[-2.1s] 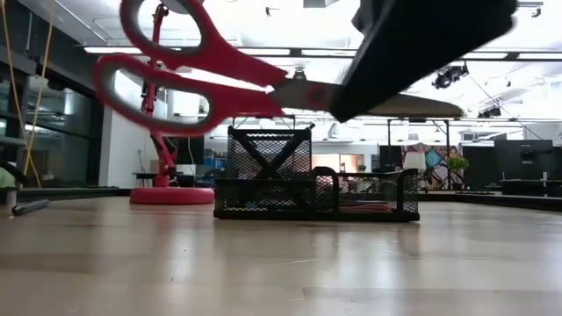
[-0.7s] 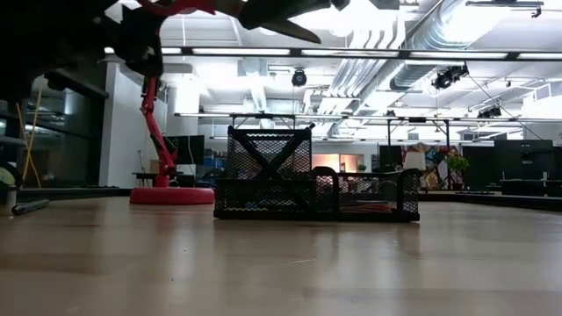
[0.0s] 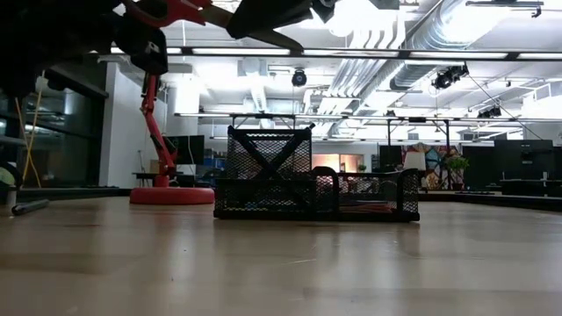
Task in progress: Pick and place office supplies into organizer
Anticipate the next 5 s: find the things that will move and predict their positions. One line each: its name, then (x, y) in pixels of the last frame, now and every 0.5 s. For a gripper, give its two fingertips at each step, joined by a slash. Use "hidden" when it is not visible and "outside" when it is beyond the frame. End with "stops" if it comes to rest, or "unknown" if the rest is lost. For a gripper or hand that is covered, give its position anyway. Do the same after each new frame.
red-handled scissors: (198, 11) (195, 12) (208, 21) (249, 33) (263, 30) (255, 52) (250, 94) (242, 123) (249, 140) stops
robot's left gripper: outside outside outside (236, 26)/(236, 24) outside (244, 18)/(245, 17) (255, 65)/(255, 63) (252, 81)/(254, 75) outside outside outside
robot's right gripper: (233, 32)/(233, 32) (229, 34)/(229, 34) (274, 50)/(284, 51) (364, 74)/(374, 69) (413, 48)/(422, 47) (409, 44)/(419, 45) (405, 45)/(416, 46) (398, 48)/(412, 48) (396, 67)/(410, 63) (404, 51)/(418, 48) (455, 103)/(461, 93)

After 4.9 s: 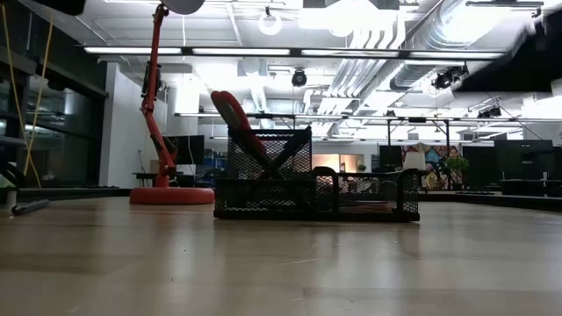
robot's left gripper: outside outside (72, 43)/(23, 34) (51, 82)/outside (109, 97)/(81, 87) (137, 106)/(130, 91) (143, 119)/(152, 105) (132, 145)/(153, 136) (54, 145)/(89, 143) (3, 161)/(46, 162) outside/(39, 179)
robot's right gripper: (448, 82)/(455, 76) (548, 208)/(541, 181) outside/(551, 187) stops

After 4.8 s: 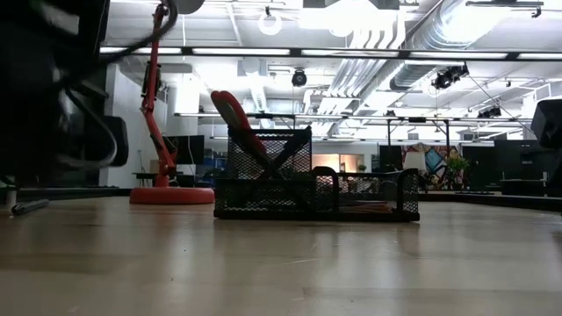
dark pen: (31, 207) hidden hidden (70, 208) (99, 187) (140, 146) (155, 90) (164, 62) (174, 34) hidden hidden
robot's left gripper: outside/(39, 170) outside/(42, 185) (8, 197)/(48, 195) (43, 197)/(53, 197) (111, 179)/(114, 179) (128, 142)/(130, 142) (124, 75)/(126, 74) (166, 34)/(167, 33) (165, 23)/(167, 21) (144, 6)/(145, 3) (139, 2)/outside

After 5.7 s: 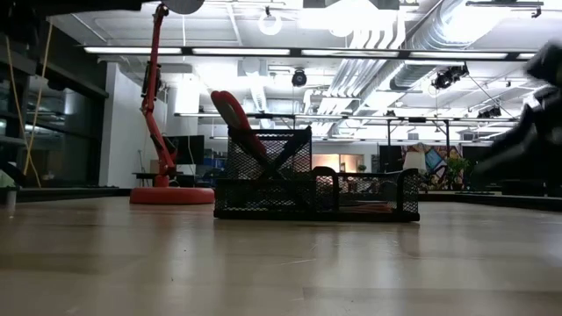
robot's right gripper: (478, 177)/(479, 159) (433, 84)/(443, 88) (343, 91)/(358, 95) (266, 10)/(270, 38) outside/(239, 12) outside/(232, 0) outside outside/(211, 1) outside outside outside/(209, 1)

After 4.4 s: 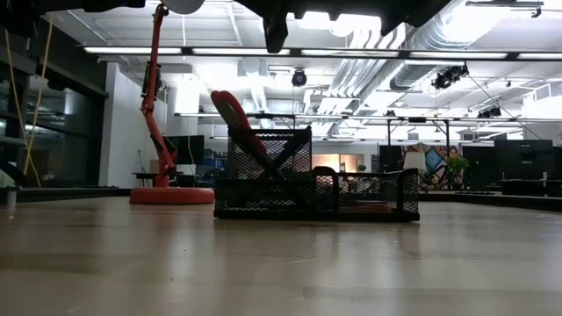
dark pen: hidden (170, 26) (196, 34) (267, 55) (280, 109) (274, 138) stops
robot's left gripper: outside outside (110, 32)/(112, 32) (100, 35)/(101, 31) (101, 40)/(102, 35) (101, 40)/(102, 35) (100, 41)/(101, 37) (104, 31)/(105, 25) (116, 9)/(117, 0) outside outside
robot's right gripper: outside outside (219, 16)/(220, 19) (289, 6)/(290, 8) (291, 75)/(293, 76) (281, 106)/(283, 108) (272, 105)/(286, 111) (295, 98)/(295, 116) (333, 54)/(312, 86) outside outside

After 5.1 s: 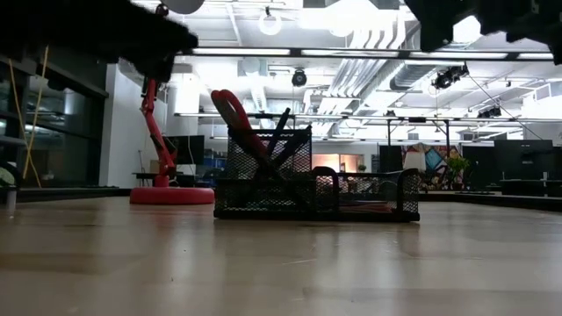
robot's left gripper: (202, 23)/(195, 17) (171, 62)/(167, 58) (157, 51)/(153, 48) (145, 58)/(144, 55) (139, 74)/(138, 71) stops
robot's right gripper: outside (458, 11)/(410, 45) (479, 5)/(427, 38) (490, 22)/(445, 52) (465, 66)/(433, 87) (459, 65)/(432, 97) stops

